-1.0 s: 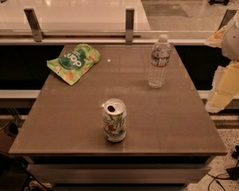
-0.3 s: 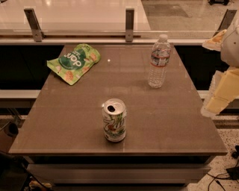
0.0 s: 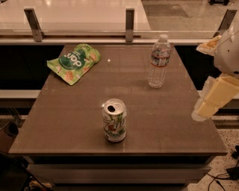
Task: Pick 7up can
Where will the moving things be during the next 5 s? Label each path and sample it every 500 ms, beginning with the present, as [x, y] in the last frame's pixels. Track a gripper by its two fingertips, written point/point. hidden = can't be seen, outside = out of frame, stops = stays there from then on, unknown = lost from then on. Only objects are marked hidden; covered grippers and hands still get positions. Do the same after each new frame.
robot gripper: [198, 48]/[195, 117] [179, 57]/[173, 122] [160, 65]/[152, 127] [148, 73]/[140, 136] [136, 80]/[130, 145] [124, 81]/[121, 144] [119, 82]/[116, 143] [115, 88]/[111, 140] [111, 94]/[106, 137] [110, 96]/[104, 133] [109, 98]/[103, 130]

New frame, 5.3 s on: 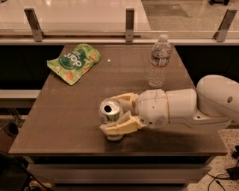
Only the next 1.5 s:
7up can: [112, 119] [111, 104] [110, 89] [110, 79]
robot gripper: [108, 100]/[102, 128] [107, 84]/[101, 113] [107, 68]/[100, 99] [106, 58]/[99, 90]

